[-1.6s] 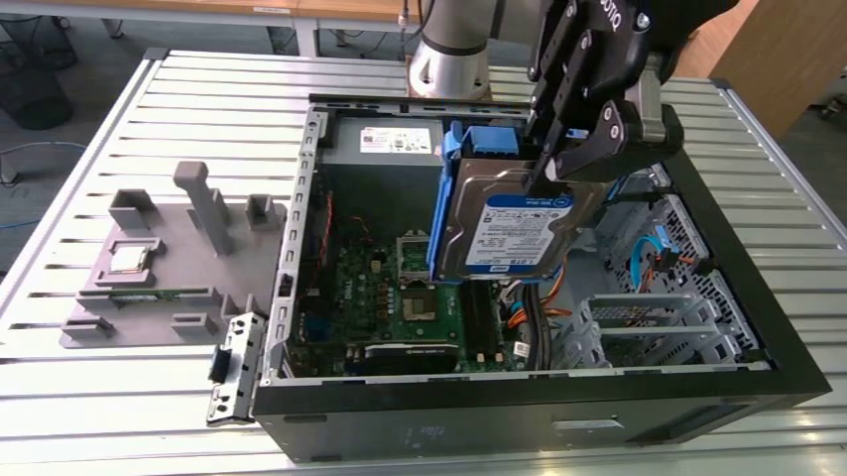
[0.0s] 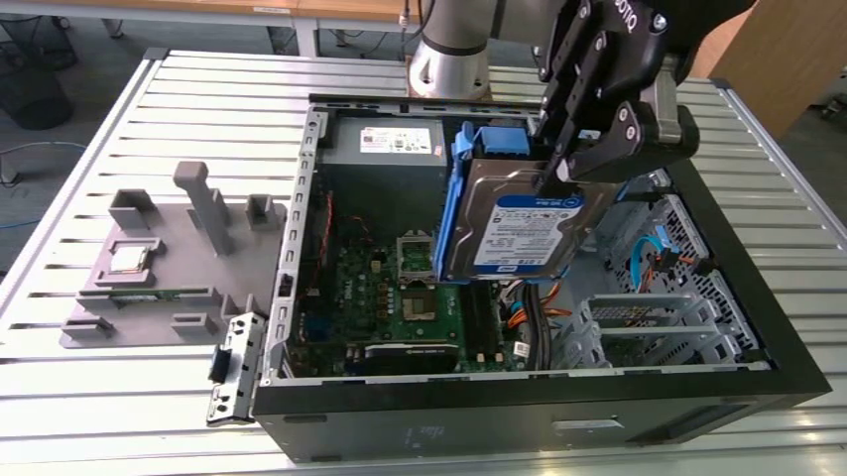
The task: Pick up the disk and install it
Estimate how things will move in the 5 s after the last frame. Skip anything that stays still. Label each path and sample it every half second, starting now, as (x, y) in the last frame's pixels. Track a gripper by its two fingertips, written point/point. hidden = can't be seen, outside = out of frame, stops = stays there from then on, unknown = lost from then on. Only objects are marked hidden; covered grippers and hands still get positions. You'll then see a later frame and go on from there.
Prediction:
hard disk in blue caddy: (527, 208) (533, 208) (539, 208) (546, 208) (552, 208) (557, 208) (561, 208) (567, 208) (574, 208) (578, 212) (582, 219)
gripper: (537, 161)/(545, 190) (547, 161)/(555, 190) (557, 161)/(565, 190) (561, 161)/(569, 190) (562, 161)/(571, 190) (564, 161)/(572, 190) (566, 161)/(574, 190) (577, 161)/(586, 191) (584, 163)/(594, 192) (589, 168)/(598, 197) (593, 175)/(603, 205)

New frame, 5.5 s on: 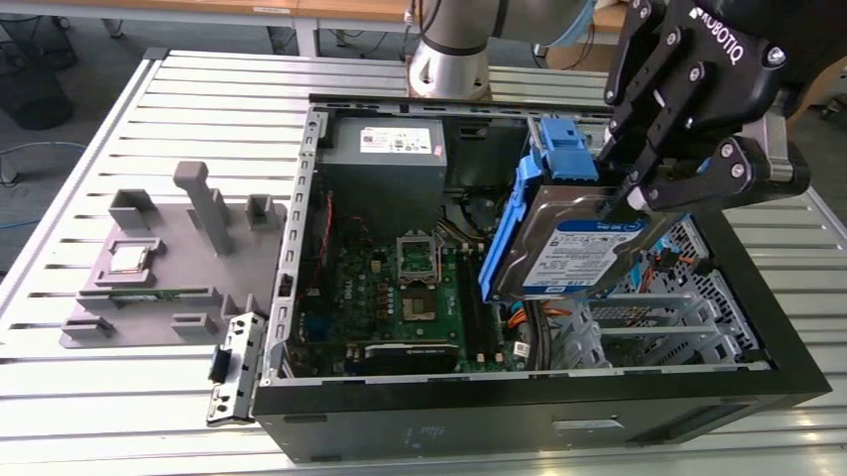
hard disk in blue caddy: (586, 226) (590, 233) (594, 240) (600, 245) (610, 245) (620, 245) (630, 246) (641, 246) (653, 246) (666, 246) (678, 246)
gripper: (597, 182)/(607, 213) (601, 190)/(612, 222) (605, 198)/(616, 231) (608, 202)/(619, 235) (616, 202)/(627, 236) (631, 203)/(643, 236) (647, 203)/(660, 236) (662, 204)/(676, 237) (676, 204)/(690, 237) (690, 204)/(706, 237) (705, 204)/(721, 237)

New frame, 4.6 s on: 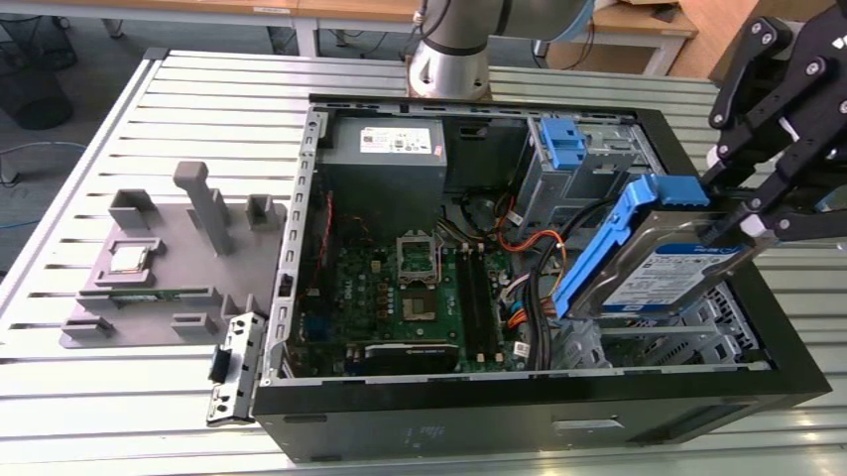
hard disk in blue caddy: (668, 246) (681, 246) (697, 246) (709, 246) stops
gripper: (693, 204)/(709, 237) (708, 204)/(725, 237) (725, 205)/(742, 237) (739, 205)/(757, 237) (744, 207)/(762, 239) (745, 208)/(762, 240) stops

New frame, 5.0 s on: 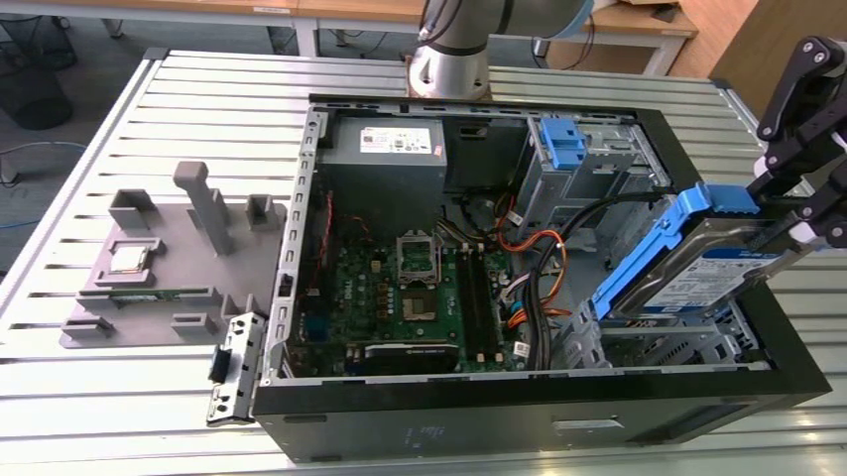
hard disk in blue caddy: (711, 250) (711, 251) (710, 252) (709, 253) (708, 254) (707, 255) (705, 257) (704, 258) (700, 262) (696, 267) (695, 268)
gripper: (739, 211)/(756, 242) (738, 212)/(755, 243) (738, 212)/(755, 244) (738, 214)/(754, 245) (737, 214)/(754, 245) (736, 215)/(752, 246) (735, 216)/(751, 247) (732, 219)/(747, 250) (727, 224)/(742, 255) (721, 230)/(736, 260) (719, 232)/(734, 262)

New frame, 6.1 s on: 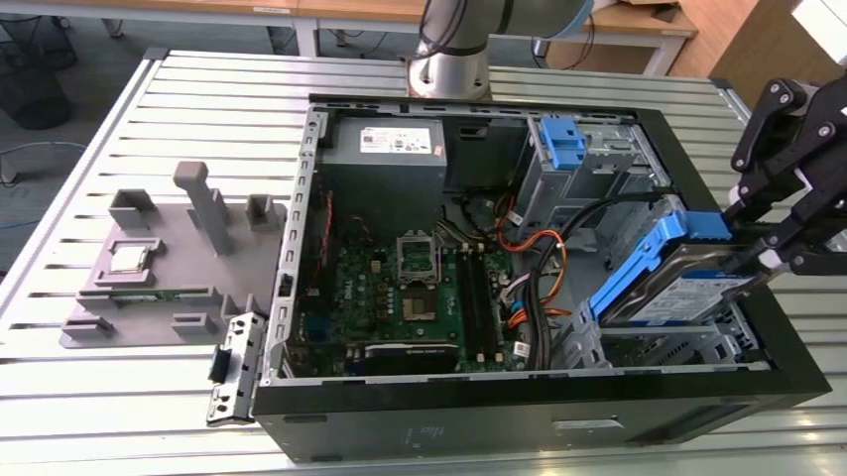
hard disk in blue caddy: (692, 271) (689, 275) (687, 278) (686, 279) (684, 280) (683, 282) (681, 283) (679, 286) (677, 289) stops
gripper: (717, 234)/(731, 265) (712, 239)/(726, 269) (710, 241)/(724, 271) (710, 241)/(723, 271) (706, 245)/(720, 274) (706, 245)/(719, 275) (704, 247)/(718, 276) (702, 249)/(715, 279) (698, 253)/(711, 282) (695, 256)/(708, 285) (693, 258)/(705, 287)

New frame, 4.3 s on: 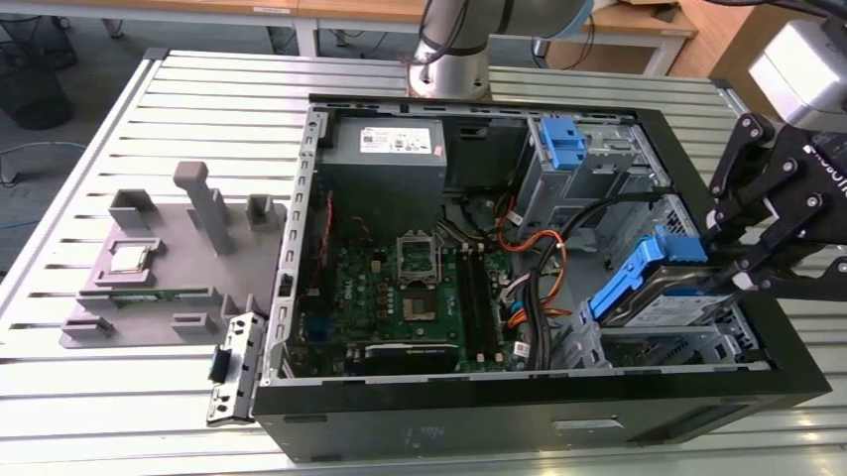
hard disk in blue caddy: (675, 291) (673, 293) (669, 299) (660, 308) (651, 318) (642, 328) (633, 337) stops
gripper: (696, 255)/(709, 284) (694, 257)/(706, 286) (691, 260)/(703, 289) (690, 261)/(703, 290) (690, 261)/(702, 290) (689, 256)/(705, 294) (688, 257)/(704, 295) (684, 261)/(700, 299) (682, 264)/(697, 301) (680, 266)/(694, 303) (674, 269)/(689, 306)

